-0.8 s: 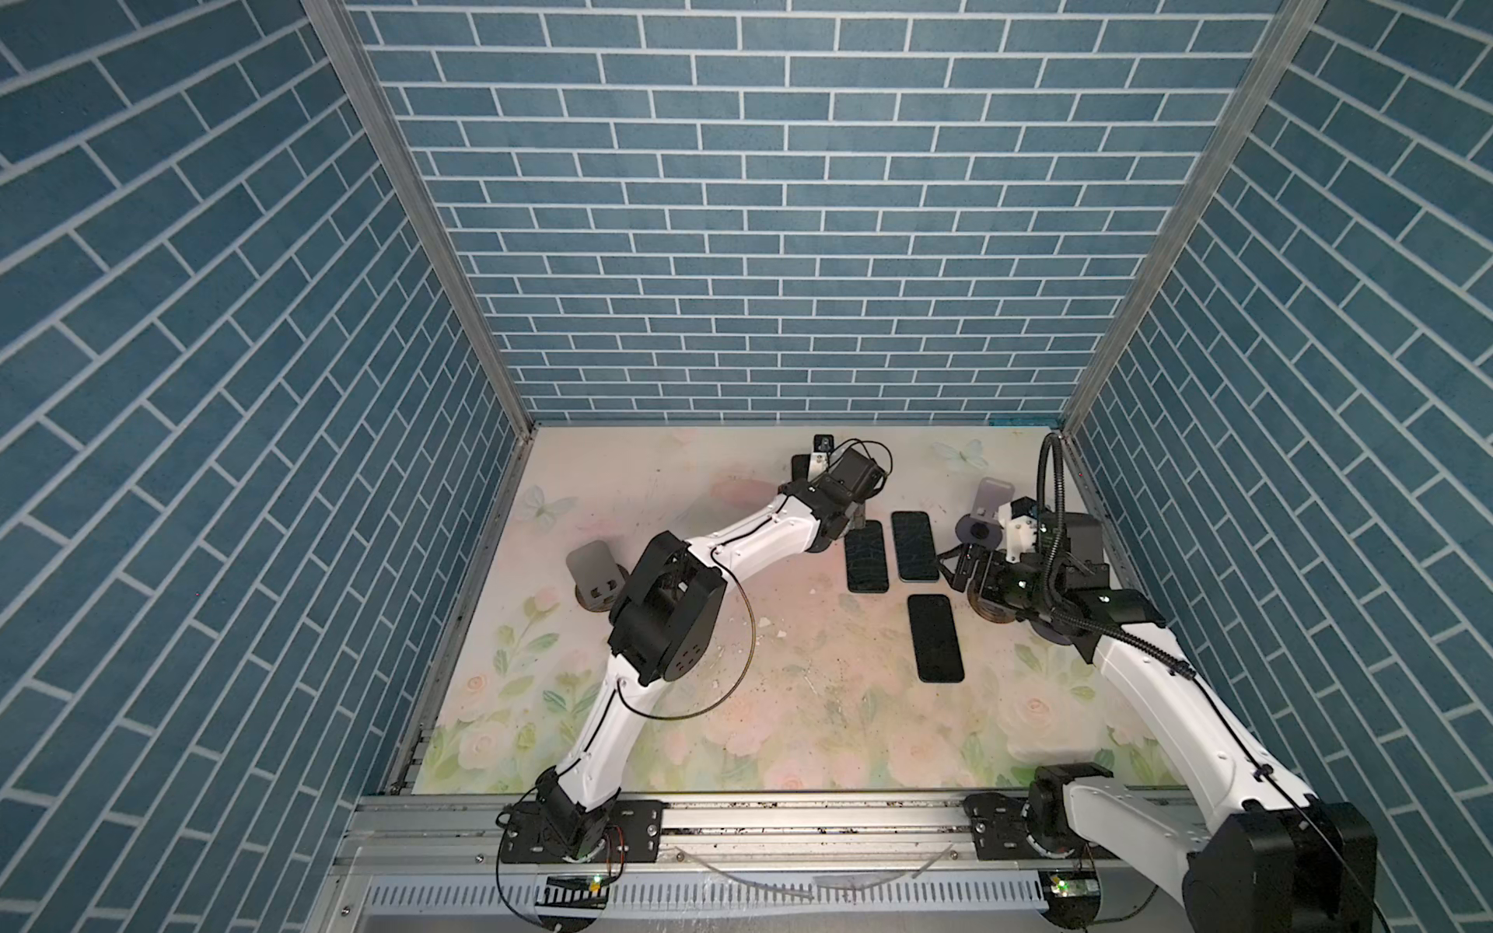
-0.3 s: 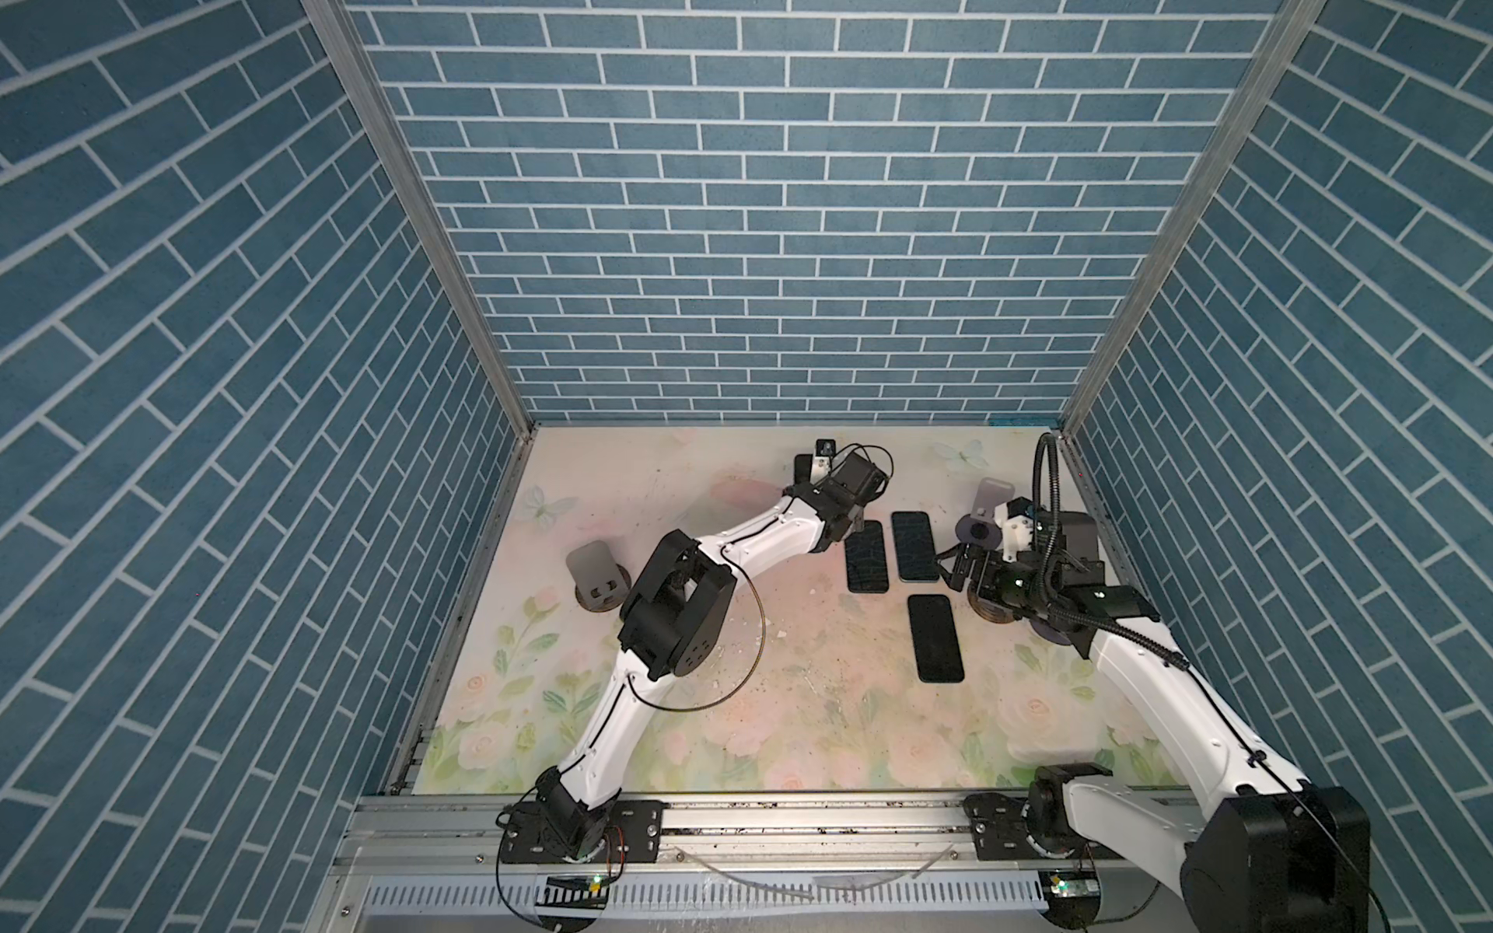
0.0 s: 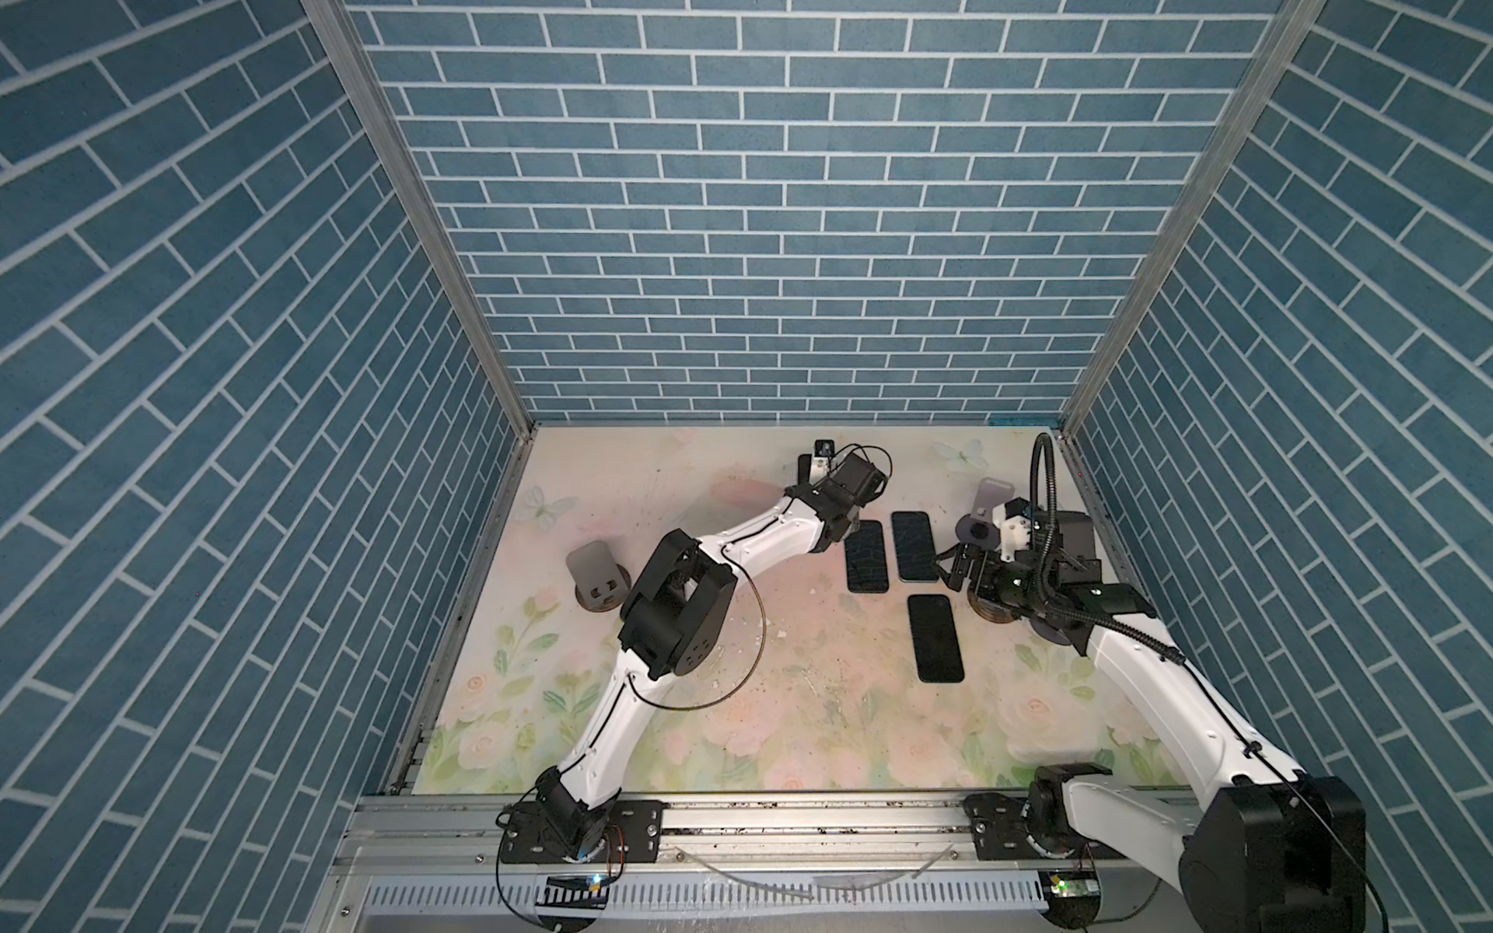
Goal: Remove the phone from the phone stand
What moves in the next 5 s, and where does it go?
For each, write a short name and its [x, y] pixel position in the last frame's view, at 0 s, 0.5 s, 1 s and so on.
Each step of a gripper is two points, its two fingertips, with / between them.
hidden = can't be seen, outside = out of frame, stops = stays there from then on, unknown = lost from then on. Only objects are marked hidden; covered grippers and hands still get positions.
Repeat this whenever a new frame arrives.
black smartphone: [814, 487] [814, 490] [812, 492] [810, 494] [779, 521] [748, 550] [736, 576] [726, 598] stops
robot's left gripper: [796, 503]/[838, 504] [796, 503]/[836, 505] [795, 493]/[836, 497] [788, 494]/[830, 500] [757, 508]/[801, 513] [723, 543]/[769, 547] [701, 589]/[745, 589] [695, 617]/[738, 613] stops
robot's right gripper: [933, 562]/[978, 578] [931, 563]/[976, 580] [926, 565]/[971, 581] [919, 569]/[965, 584] [904, 567]/[952, 577] [875, 559]/[924, 563] [857, 554]/[909, 556] stops

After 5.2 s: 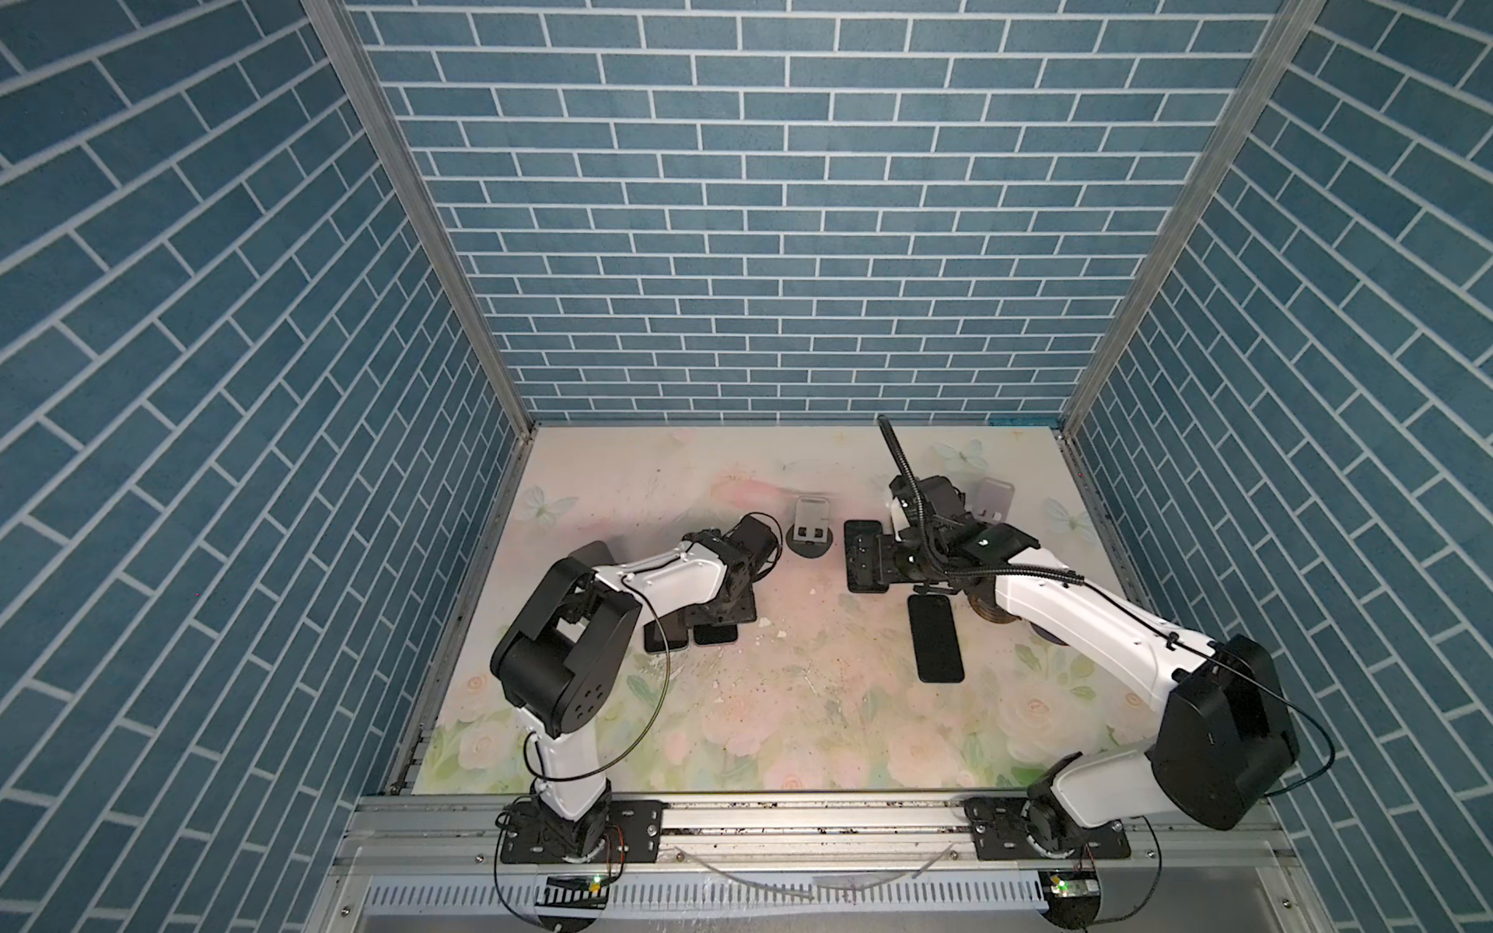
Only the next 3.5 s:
robot's left gripper: [691, 617]/[734, 613] [688, 617]/[733, 613] [681, 607]/[730, 604] [665, 581]/[727, 574] [564, 582]/[629, 566] [566, 566]/[630, 560] [582, 566]/[642, 566] [566, 551]/[625, 545]
robot's right gripper: [849, 560]/[902, 558] [854, 563]/[907, 560] [857, 563]/[911, 560] [904, 540]/[965, 542] [998, 529]/[1062, 541] [994, 536]/[1055, 542] [1000, 549]/[1060, 557] [1002, 549]/[1060, 560]

